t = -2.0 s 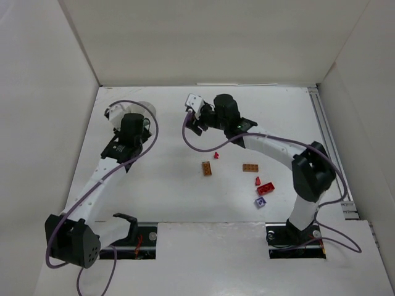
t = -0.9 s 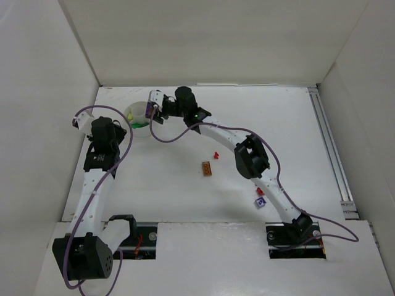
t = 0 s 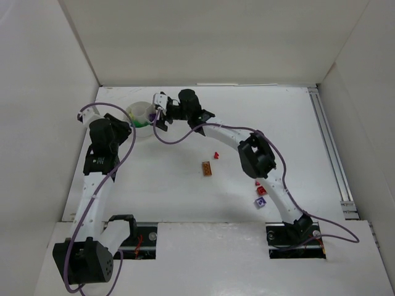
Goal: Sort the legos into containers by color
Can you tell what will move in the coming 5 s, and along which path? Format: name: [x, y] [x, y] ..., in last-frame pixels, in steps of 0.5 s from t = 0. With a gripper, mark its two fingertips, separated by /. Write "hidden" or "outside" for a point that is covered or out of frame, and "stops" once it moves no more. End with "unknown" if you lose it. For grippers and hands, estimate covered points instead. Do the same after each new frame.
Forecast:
lavender brick: [131, 125] [165, 127] [176, 131] [178, 132] [178, 133] [189, 131] [195, 127] [201, 125] [202, 125] [202, 125] [182, 116]
lime green brick: hidden [164, 126] [171, 130] [172, 131] [172, 131] [152, 119] hidden [127, 115] [128, 116] stops
robot's left gripper: [121, 128]/[126, 123] [158, 127]/[162, 126] [169, 130]/[172, 132] [170, 132]/[173, 134] [170, 133]/[173, 134] [147, 118]/[151, 117] [118, 110]/[123, 106] [119, 115]/[124, 112] [122, 115]/[127, 111] [120, 116]/[130, 110] [114, 115]/[130, 102]
robot's right gripper: [150, 124]/[153, 106] [173, 139]/[174, 119] [171, 142]/[172, 128] [174, 140]/[175, 127] [174, 139]/[174, 130] [188, 138]/[189, 129] [192, 130]/[194, 122] [197, 130]/[199, 123] [198, 130]/[200, 123] [197, 130]/[200, 123] [185, 121]/[187, 114]

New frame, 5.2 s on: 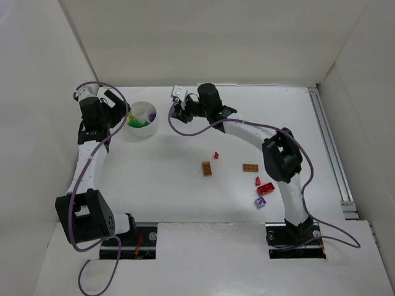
lavender brick: [173, 112] [153, 109] [151, 105] [151, 117] [151, 118] hidden [151, 118] stops
large red brick: [265, 189] [265, 189] [265, 189] [265, 189] [265, 189] [265, 189] [265, 189] hidden [277, 207] stops
robot's left gripper: [112, 119]/[128, 104] [114, 123]/[129, 108] [114, 123]/[129, 108] [114, 123]/[129, 107] [122, 121]/[139, 108] [166, 127]/[186, 122] [183, 139]/[203, 138] stops
robot's right gripper: [170, 116]/[172, 109] [150, 116]/[152, 109] [148, 110]/[150, 103] [146, 111]/[150, 100] [156, 126]/[162, 108] [209, 126]/[226, 115] [237, 183]/[256, 178] [242, 197]/[261, 196] [248, 207]/[268, 206] [252, 211]/[265, 211] [245, 190]/[252, 189]

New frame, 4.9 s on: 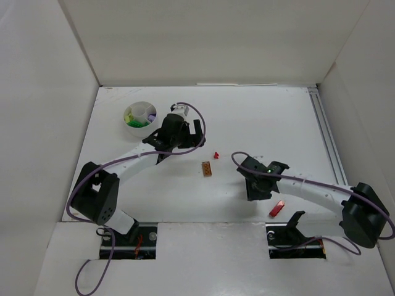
robot's left gripper: [185, 140]/[205, 139] [148, 135]/[168, 124] [114, 142]/[130, 124] [119, 143]/[135, 126] [119, 142]/[136, 126] [121, 142]/[137, 126] [126, 138]/[143, 124] [164, 148]/[184, 142] [183, 150]/[201, 150] [197, 160]/[212, 161] [201, 165]/[213, 165]
robot's right gripper: [251, 199]/[259, 199] [207, 138]/[214, 134] [162, 106]/[167, 101] [146, 112]/[150, 107] [144, 116]/[150, 110] [143, 119]/[153, 108] [151, 100]/[163, 86] [224, 139]/[242, 133] [257, 167]/[277, 168] [264, 156]/[285, 156] [267, 152]/[288, 152]

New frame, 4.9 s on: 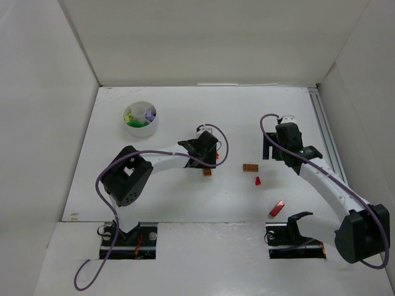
brown flat brick: [207, 168] [207, 168] hidden hidden hidden hidden hidden [139, 113] stops
robot's left gripper: [200, 165]/[212, 165] [204, 164]/[210, 164] [169, 125]/[175, 122] [133, 98]/[138, 93] [127, 103]/[131, 98] [129, 104]/[133, 100] [128, 108]/[138, 98] [189, 104]/[207, 114] [234, 143]/[237, 162] [243, 153]/[245, 172] [251, 156]/[252, 173]
robot's right gripper: [267, 152]/[288, 152] [269, 153]/[290, 153] [268, 150]/[289, 149] [265, 145]/[285, 144] [266, 142]/[286, 141] [267, 141]/[287, 141] [267, 141]/[288, 141] [282, 138]/[303, 140] [282, 142]/[304, 144] [281, 145]/[302, 146] [285, 142]/[307, 144]

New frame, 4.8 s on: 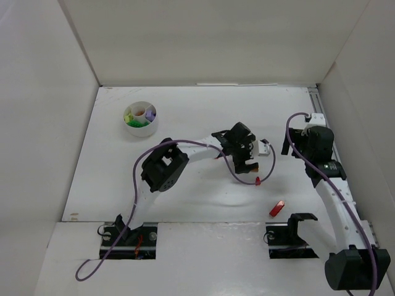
brown flat brick: [251, 168] hidden hidden hidden hidden hidden hidden [137, 112] stops
robot's left gripper: [248, 154]/[249, 173] [252, 161]/[253, 169] [233, 134]/[236, 138] [159, 91]/[165, 88] [132, 101]/[136, 97] [131, 106]/[135, 102] [132, 111]/[142, 102] [143, 100]/[161, 89] [172, 110]/[192, 107] [170, 115]/[190, 113] [166, 115]/[187, 112]
robot's right gripper: [284, 143]/[306, 145] [285, 143]/[307, 145] [286, 143]/[308, 145] [285, 145]/[307, 148] [279, 143]/[300, 145] [280, 141]/[301, 142] [280, 141]/[301, 142] [279, 147]/[300, 148] [274, 179]/[294, 187] [269, 195]/[285, 202] [270, 204]/[287, 211]

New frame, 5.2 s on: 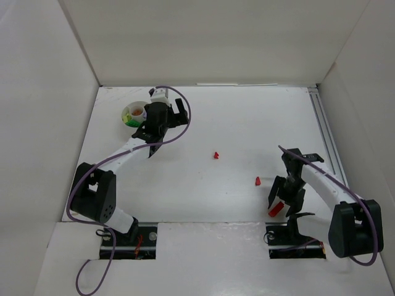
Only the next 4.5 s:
large red brick: [276, 209] [273, 208] [264, 181] [241, 139] [221, 126] [215, 130] [214, 131] [215, 131] hidden hidden
robot's left gripper: [165, 115]/[186, 112] [165, 115]/[186, 112] [169, 115]/[189, 113] [192, 123]/[205, 129] [214, 142]/[216, 146] [215, 145]/[216, 144] [218, 135]/[220, 138] [218, 134]/[220, 137] [214, 129]/[217, 131] [152, 93]/[157, 91]
robot's right gripper: [269, 208]/[285, 216] [269, 205]/[277, 209] [265, 185]/[271, 186] [242, 127]/[246, 127] [219, 120]/[220, 118] [215, 128]/[217, 127] [212, 130]/[213, 129] [213, 128]/[215, 127] [230, 106]/[235, 103] [235, 110]/[241, 105]

